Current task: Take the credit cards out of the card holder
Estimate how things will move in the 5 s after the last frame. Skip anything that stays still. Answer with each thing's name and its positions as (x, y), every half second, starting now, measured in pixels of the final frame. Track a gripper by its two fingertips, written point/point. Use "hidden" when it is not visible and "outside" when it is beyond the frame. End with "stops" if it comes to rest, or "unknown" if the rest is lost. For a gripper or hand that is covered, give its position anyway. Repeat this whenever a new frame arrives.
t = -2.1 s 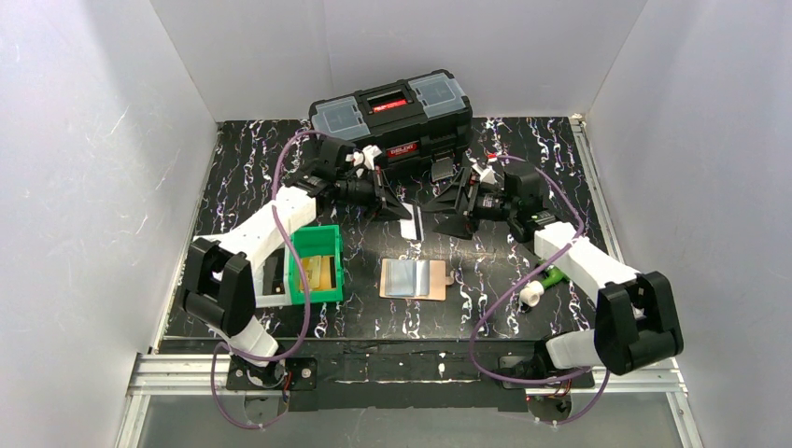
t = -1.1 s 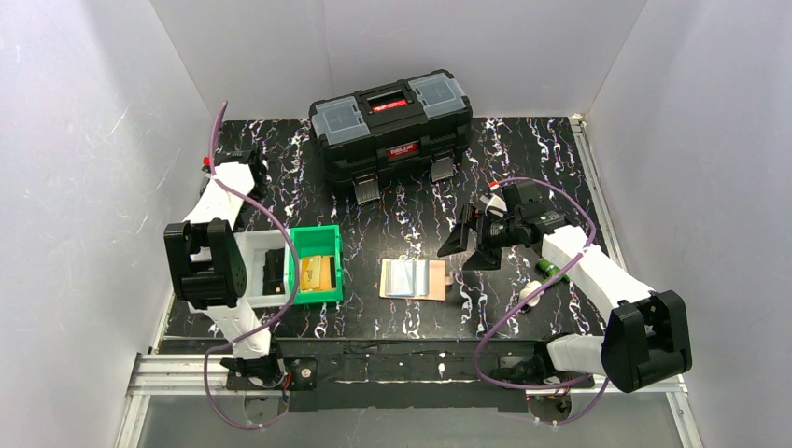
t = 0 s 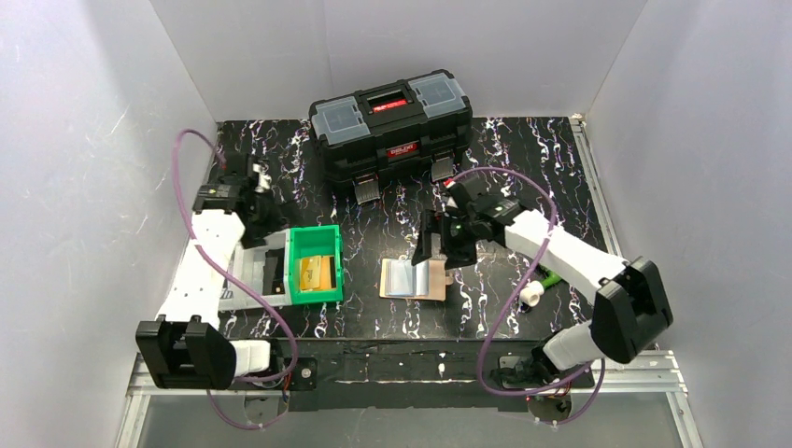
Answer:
left gripper: (295, 220)/(257, 245) (361, 240)/(323, 246) (363, 241)/(326, 248) (371, 246)/(336, 254) (385, 257)/(357, 262) (396, 269)/(380, 268) (395, 274)/(382, 274) (396, 277)/(384, 279) (400, 276)/(385, 280) stops
right gripper: (413, 262)/(445, 267) (389, 261)/(419, 263) (390, 273)/(416, 271) (398, 278)/(414, 276) (407, 278)/(413, 276) stops

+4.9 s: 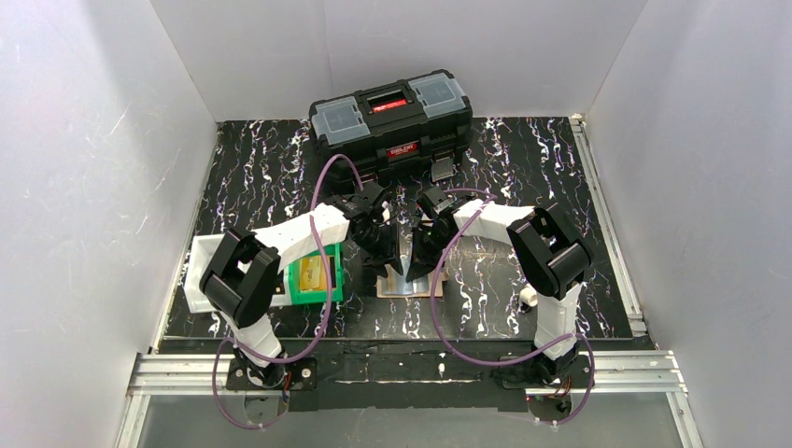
left gripper: (402, 274)/(385, 277) (403, 276)/(388, 278) (403, 278)/(392, 278) (402, 278)/(394, 278) (413, 269)/(400, 272) (429, 268)/(411, 272) (439, 269)/(419, 276) (427, 258)/(405, 263) (392, 262)/(382, 262) (385, 268)/(379, 267) (389, 274)/(383, 273)
right gripper: (407, 280)/(413, 277) (407, 280)/(413, 277) (407, 279)/(413, 277) (406, 275)/(415, 276) (415, 259)/(429, 262) (432, 257)/(443, 262) (443, 265)/(451, 270) (437, 264)/(450, 267) (418, 263)/(429, 265) (410, 265)/(420, 268) (408, 271)/(416, 273)

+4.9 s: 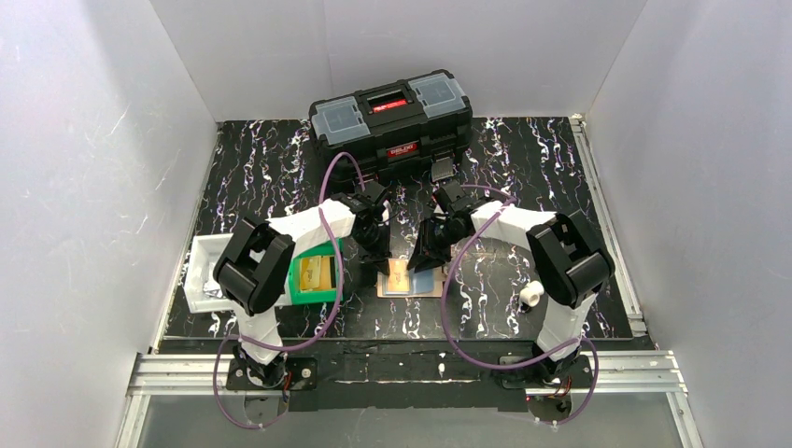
orange card: (397, 276) (403, 276) (407, 276) (407, 276) (407, 275) (412, 274) (422, 271) (427, 258) (428, 244) (422, 233) (415, 222)
left gripper: (389, 274)/(382, 272) (393, 275)/(387, 274) (396, 276)/(390, 275) (396, 276)/(390, 275) (396, 276)/(390, 275) (396, 276)/(390, 275) (397, 276)/(391, 275) (400, 262)/(388, 264) (406, 233)/(382, 241) (410, 223)/(394, 230) (414, 218)/(411, 222)
right gripper: (408, 269)/(416, 271) (408, 274)/(416, 277) (409, 275)/(417, 278) (409, 273)/(416, 276) (409, 272)/(414, 274) (415, 270)/(419, 273) (426, 267)/(429, 270) (431, 254)/(435, 257) (432, 240)/(435, 243) (427, 230)/(430, 233) (420, 220)/(423, 223)

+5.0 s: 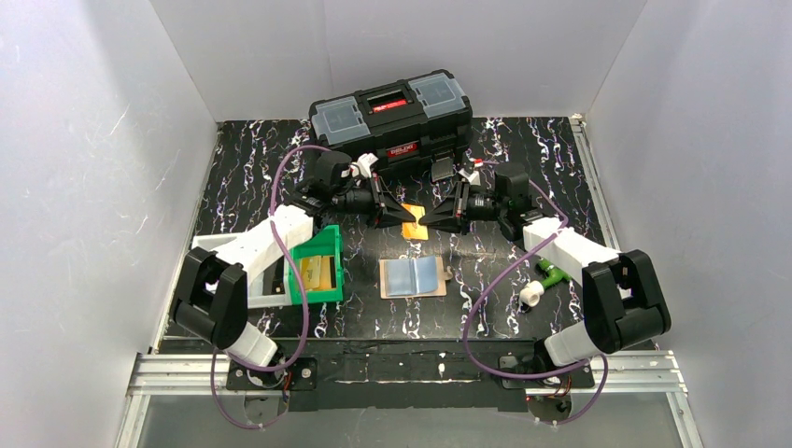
orange card: (415, 222) (391, 239) (342, 260) (318, 271) stops
left gripper: (415, 218)/(412, 222) (392, 232)/(387, 235) (339, 246)/(334, 247) (315, 254)/(306, 254) (324, 251)/(306, 252) (340, 242)/(310, 245) (354, 235)/(317, 240) (357, 233)/(318, 239) (359, 231)/(320, 238) (361, 233)/(322, 239) (365, 242)/(331, 247)
right gripper: (420, 219)/(422, 223) (421, 214)/(433, 237) (426, 225)/(447, 243) (429, 230)/(454, 246) (431, 231)/(455, 247) (426, 240)/(454, 253) (409, 254)/(442, 260) (402, 263)/(428, 265) (395, 272)/(417, 270) (395, 280)/(414, 278) (401, 282)/(410, 280)

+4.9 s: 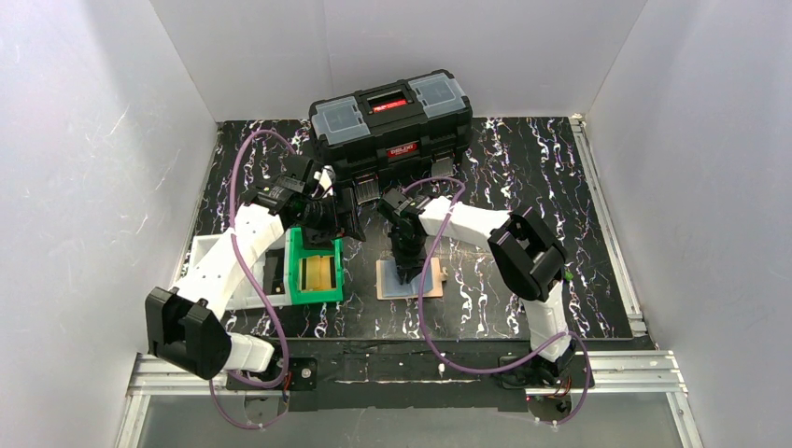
left gripper: (364, 240)/(328, 246) (376, 251)/(348, 254) (388, 263)/(368, 262) (395, 271)/(380, 271) (396, 276)/(384, 279) (396, 281)/(389, 280) (394, 278)/(387, 276) (405, 266)/(395, 266) (423, 262)/(404, 266) (433, 264)/(412, 270) (430, 261)/(408, 268)
right gripper: (401, 282)/(410, 280) (403, 282)/(411, 280) (405, 282)/(412, 280) (406, 282)/(412, 280) (406, 282)/(412, 280) (406, 282)/(412, 280) (401, 272)/(415, 275) (415, 254)/(438, 259) (428, 254)/(448, 260) (435, 254)/(455, 261) (434, 254)/(455, 261)

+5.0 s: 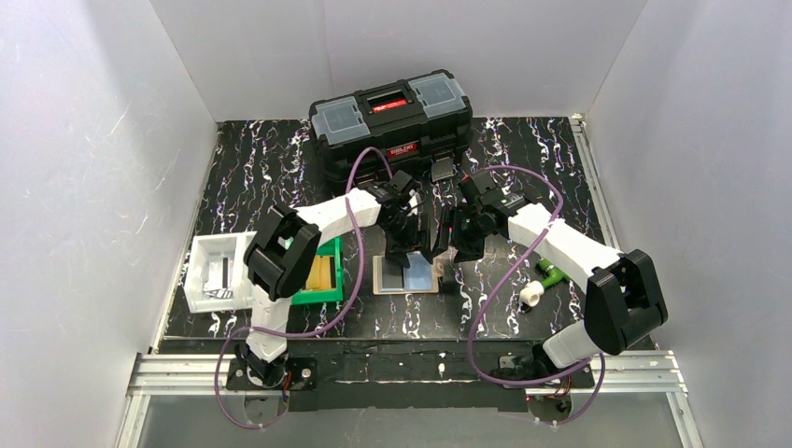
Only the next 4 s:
left gripper: (429, 261)/(407, 267) (391, 254)/(370, 254) (384, 265)/(371, 264) (382, 271)/(373, 270) (383, 274)/(376, 273) stops
right gripper: (434, 254)/(455, 261) (413, 258)/(432, 265) (404, 263)/(418, 267) (400, 268)/(412, 272) (398, 269)/(410, 274) (400, 269)/(410, 275) (405, 272)/(413, 276) (408, 273)/(413, 275) (412, 273)/(416, 275)

